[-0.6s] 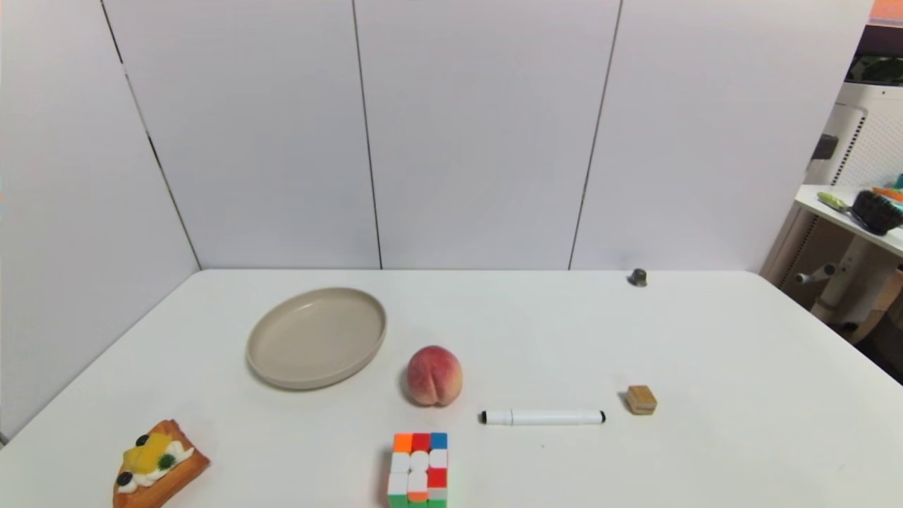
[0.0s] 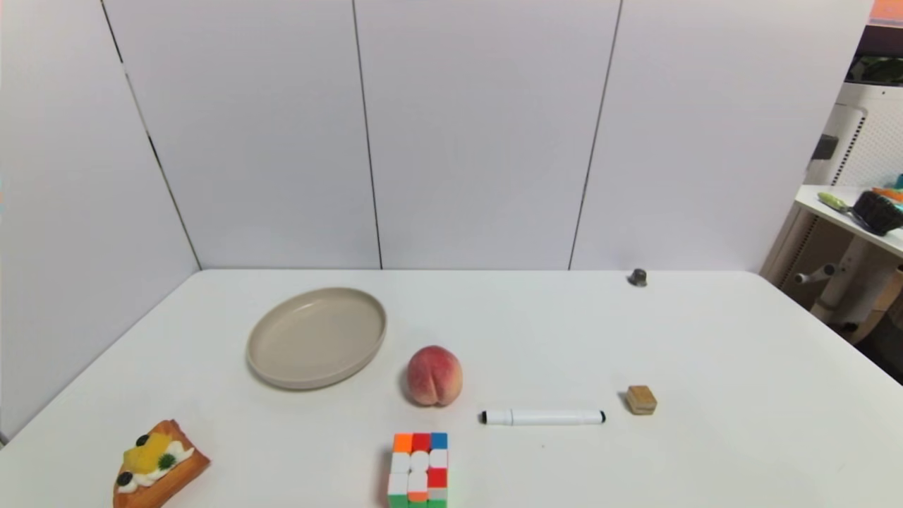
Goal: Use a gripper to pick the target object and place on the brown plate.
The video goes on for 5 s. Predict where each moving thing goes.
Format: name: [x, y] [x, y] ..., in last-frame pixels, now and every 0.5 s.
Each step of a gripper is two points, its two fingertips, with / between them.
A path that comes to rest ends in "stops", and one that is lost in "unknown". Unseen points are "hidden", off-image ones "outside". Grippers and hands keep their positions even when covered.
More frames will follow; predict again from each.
small wooden block: [641, 399] [641, 399] [641, 399] [641, 399] [641, 399] hidden hidden [641, 399] [641, 399] [645, 383] [652, 361]
robot's left gripper: outside [24, 357]/[121, 414] [398, 242]/[450, 317] [577, 290]/[636, 370] [624, 333]/[683, 412] [635, 338]/[693, 410] [644, 342]/[704, 407] [641, 355]/[699, 421] [638, 363]/[694, 429] [650, 381]/[676, 412] [662, 377]/[675, 392]

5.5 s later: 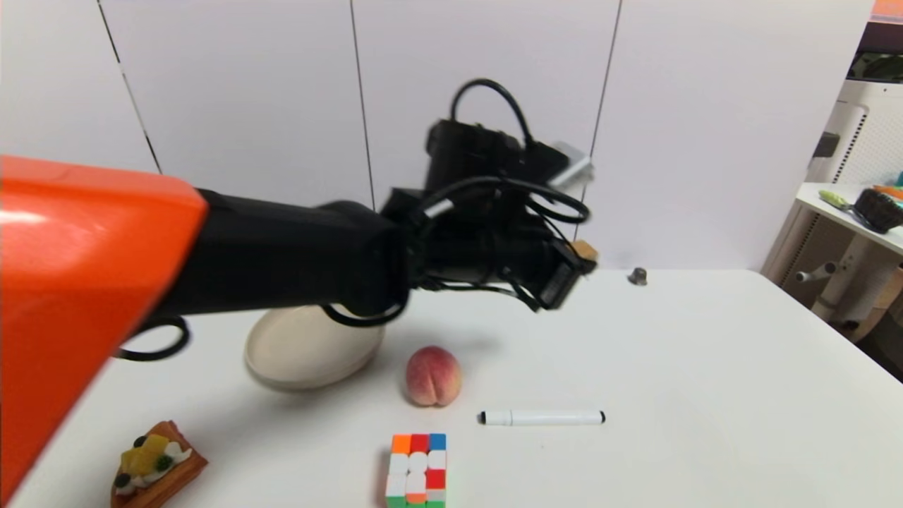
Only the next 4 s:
small wooden block: [581, 255] [344, 242] [292, 299] [304, 316] [315, 330] stops
robot's left gripper: [595, 244]/[608, 255] [335, 229]/[346, 235] [298, 284]/[311, 291] [295, 285]/[328, 306] [203, 336]/[255, 376] [48, 475]/outside outside outside outside

